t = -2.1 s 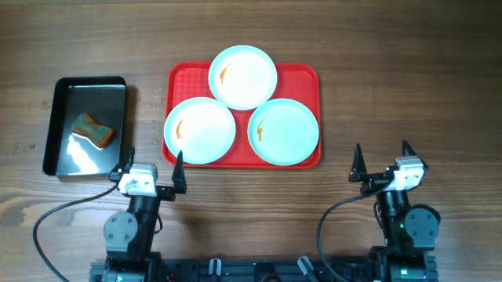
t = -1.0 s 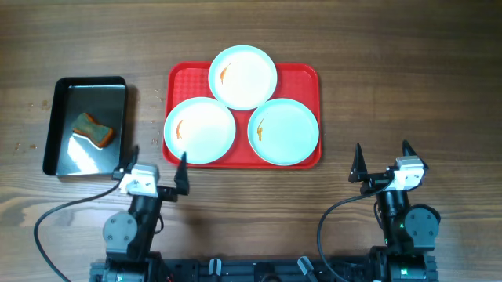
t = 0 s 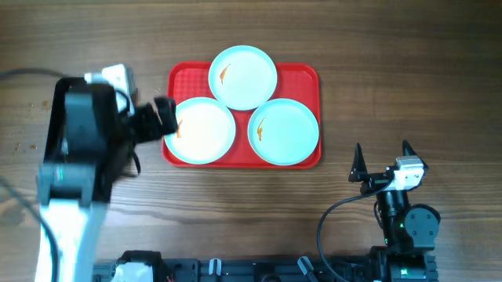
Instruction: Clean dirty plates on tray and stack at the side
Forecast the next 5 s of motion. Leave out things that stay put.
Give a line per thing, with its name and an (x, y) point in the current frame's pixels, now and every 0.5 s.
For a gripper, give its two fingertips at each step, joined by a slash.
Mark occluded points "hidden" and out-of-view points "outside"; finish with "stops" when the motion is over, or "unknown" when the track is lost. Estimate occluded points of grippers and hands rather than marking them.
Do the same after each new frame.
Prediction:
green and orange sponge: hidden (93, 130) (93, 131) (94, 132) (94, 133) (95, 133) (96, 131) (86, 111) (77, 93) (70, 78) (66, 69)
robot's left gripper: (125, 111)/(169, 101) (77, 127)/(107, 100) (89, 153)/(108, 131) (89, 152)/(107, 131) (81, 131)/(84, 128) (89, 156)/(111, 132) (85, 151)/(108, 124) (90, 132)/(90, 131) (97, 110)/(97, 110) (79, 96)/(79, 96) (62, 76)/(62, 76)

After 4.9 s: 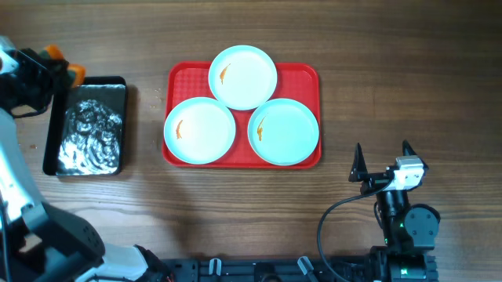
green and orange sponge: (64, 66) (74, 84) (84, 101) (94, 119) (127, 60) (211, 128) (206, 135) stops
robot's left gripper: (65, 70)/(65, 69) (67, 85)/(67, 85) (90, 138)/(90, 138) (91, 123)/(91, 123) (126, 59)/(126, 58) (213, 126)/(213, 126) (195, 127)/(203, 125) (125, 105)/(164, 85) (109, 116)/(146, 92) stops
robot's right gripper: (359, 144)/(402, 141) (358, 144)/(402, 141) (358, 144)/(402, 141) (358, 144)/(402, 141) (359, 144)/(402, 141) (358, 144)/(402, 141) (358, 144)/(402, 141) (353, 143)/(390, 136) (341, 134)/(374, 108) (271, 65)/(292, 58) (231, 110)/(245, 107)

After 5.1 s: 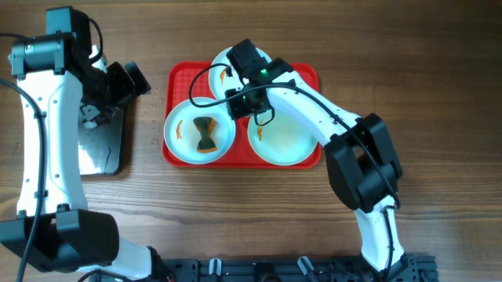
green and orange sponge: (206, 135) (206, 135) (206, 135) (206, 135) (205, 135) (199, 137) (194, 137) (200, 129) (191, 129) (194, 137) (173, 130)
robot's left gripper: (109, 118)/(146, 94) (111, 121)/(147, 97) (146, 131)/(163, 120) (187, 140)/(203, 132) (198, 134)/(212, 129) (195, 134)/(201, 133) (176, 129)/(176, 128) (197, 128)/(197, 128) (168, 130)/(168, 130) (200, 134)/(200, 134) (158, 132)/(159, 132)
robot's right gripper: (229, 112)/(243, 109) (225, 122)/(235, 119) (231, 123)/(231, 122) (231, 123)/(232, 122) (231, 123)/(232, 122) (231, 122)/(232, 122) (231, 123)/(232, 122) (231, 122)/(232, 122) (228, 124)/(229, 124) stops

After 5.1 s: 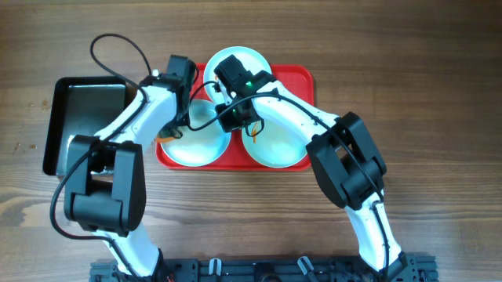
green and orange sponge: (168, 128) (202, 125) (172, 134) (184, 141) (175, 134) (159, 136) (156, 140) stops
light blue plate: (195, 133) (195, 133) (191, 132) (196, 133) (199, 131) (211, 108) (210, 85) (230, 70) (300, 73) (354, 84) (354, 84)
robot's left gripper: (159, 124)/(159, 124) (202, 122)/(202, 122) (156, 130)/(156, 130) (198, 138)/(198, 138) (157, 128)/(157, 128) (158, 128)/(158, 128) (151, 132)/(151, 132) stops
robot's right gripper: (227, 124)/(228, 124) (228, 124)/(229, 124) (225, 125)/(226, 125) (228, 124)/(229, 123) (229, 124)/(230, 123) (239, 81)/(239, 81) (223, 68)/(223, 68) (229, 83)/(229, 82) (363, 73)/(363, 73) (357, 83)/(376, 96) (260, 60)/(293, 59)

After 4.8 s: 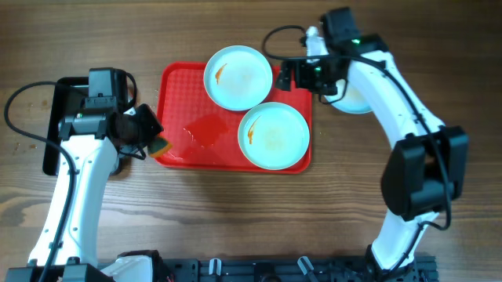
green and orange sponge: (156, 141) (156, 141) (156, 141) (187, 128) (187, 131) (185, 114) (201, 117) (184, 120) (182, 141) (179, 141) (177, 141)
light blue plate: (238, 78) (238, 78) (204, 118) (202, 123) (202, 124) (200, 127) (200, 126) (199, 128) (198, 128) (224, 86) (250, 58)
robot's left gripper: (149, 133)/(150, 133) (150, 133)/(150, 133) (150, 133)/(150, 133) (182, 121)/(182, 121) (180, 127)/(180, 127) (178, 103)/(178, 103) (191, 114)/(191, 114) (173, 111)/(173, 111) (167, 141)/(167, 141) (170, 131)/(170, 131) (170, 131)/(170, 131)
robot's right gripper: (278, 83)/(310, 87) (261, 80)/(276, 81) (236, 111)/(236, 111) (232, 114)/(232, 114) (232, 114)/(232, 114) (230, 115)/(230, 115) (231, 115)/(231, 115) (230, 116)/(230, 116) (230, 116)/(230, 116) (245, 81)/(245, 81) (247, 25)/(247, 25)

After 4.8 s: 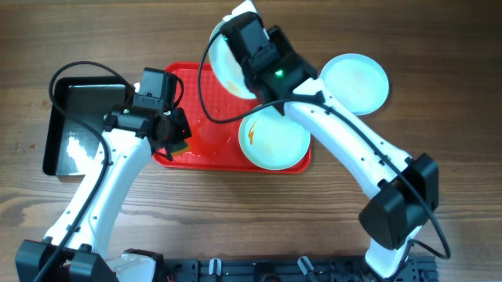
green and orange sponge: (177, 141) (178, 141) (180, 140) (189, 138) (191, 137) stops
light blue plate: (240, 60) (265, 54) (303, 47) (351, 54) (353, 70) (355, 85) stops
robot's left gripper: (170, 131)/(170, 131) (170, 131)/(170, 131) (173, 130)/(174, 130) (190, 130)/(190, 130) stops
robot's right gripper: (267, 38)/(267, 38) (247, 32)/(247, 32) (344, 51)/(344, 51) (402, 62)/(402, 62) (388, 78)/(402, 90) (303, 128)/(322, 134) (291, 150)/(311, 156) (291, 160)/(310, 165) (282, 147)/(303, 152) (289, 156)/(307, 162) (286, 153)/(301, 158)

